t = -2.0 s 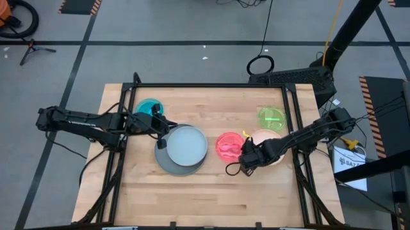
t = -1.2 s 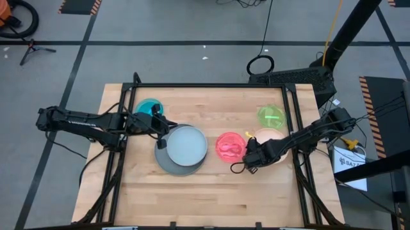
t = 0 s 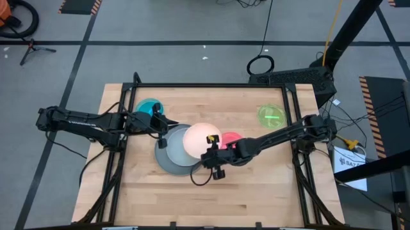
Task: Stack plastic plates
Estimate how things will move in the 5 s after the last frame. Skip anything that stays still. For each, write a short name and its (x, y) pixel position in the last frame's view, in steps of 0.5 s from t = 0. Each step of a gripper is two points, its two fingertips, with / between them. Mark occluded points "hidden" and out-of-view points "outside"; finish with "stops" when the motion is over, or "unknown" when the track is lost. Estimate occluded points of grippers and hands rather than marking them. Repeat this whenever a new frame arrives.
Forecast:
pale peach plate: (202, 141) (212, 125) (217, 115) (218, 114) (218, 114) (213, 109) (200, 132) (190, 144) stops
robot's right gripper: (204, 158)/(204, 155) (204, 140)/(205, 135) (212, 120)/(215, 117) (229, 109)/(234, 105) (229, 110)/(233, 108) (227, 99)/(227, 99) (212, 117)/(212, 117) (204, 126)/(207, 124) (213, 141)/(216, 138) (231, 168)/(231, 163) (233, 165)/(233, 161)

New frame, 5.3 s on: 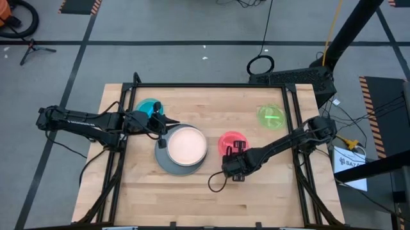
translucent pink plate: (233, 146) (216, 146) (200, 145) (186, 144) stops
translucent green plate: (272, 117) (272, 117) (272, 117) (272, 117) (272, 117) (272, 117) (272, 117) hidden (233, 111) (203, 129) (190, 139)
robot's left gripper: (180, 122)/(180, 124) (178, 124)/(178, 125) (173, 130)/(173, 131) stops
robot's right gripper: (233, 159)/(233, 159) (213, 149)/(213, 148) (198, 152)/(198, 151) (206, 149)/(205, 144) (238, 125)/(240, 121) (260, 120)/(263, 118) (255, 119)/(259, 117) (255, 119)/(256, 118) (236, 118)/(236, 118) (200, 140)/(200, 140) (195, 151)/(194, 148)

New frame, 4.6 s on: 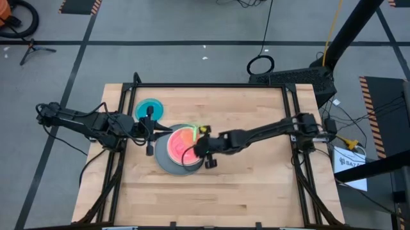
translucent green plate: (193, 135) (189, 141) (187, 144) stops
translucent teal plate: (149, 111) (149, 111) (149, 111) (149, 111) (149, 111) (149, 111) (149, 111) (150, 110) (153, 107) (168, 105) (175, 123)
robot's left gripper: (173, 130)/(173, 132) (173, 131)/(173, 132) (164, 115)/(165, 117) (161, 117)/(162, 118) (161, 113)/(163, 115) (159, 112)/(163, 115) (161, 113)/(165, 116) (163, 114)/(164, 115) (160, 113)/(160, 113) (174, 118)/(174, 118) (183, 153)/(183, 153)
robot's right gripper: (197, 146)/(197, 146) (196, 152)/(195, 148) (215, 151)/(214, 145) (217, 146)/(216, 140) (219, 138)/(219, 132) stops

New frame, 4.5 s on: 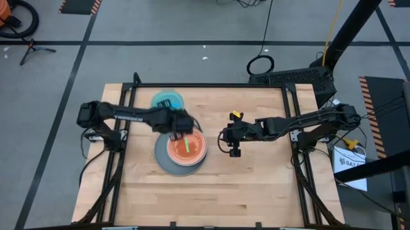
translucent teal plate: (167, 104) (175, 122) (182, 139) (186, 145) stops
robot's left gripper: (173, 116)/(173, 116) (182, 152)/(182, 152) (184, 154)/(184, 157) (185, 152)/(185, 155) (179, 150)/(179, 153) (166, 138)/(166, 140) (155, 132)/(155, 134) (159, 134)/(159, 136) (158, 123)/(158, 126) stops
robot's right gripper: (220, 138)/(220, 133) (220, 138)/(220, 133) (220, 138)/(220, 133) (220, 139)/(220, 133) (223, 142)/(222, 136) (245, 140)/(244, 134) (262, 139)/(261, 133) (259, 143)/(258, 137) (256, 140)/(256, 135) stops

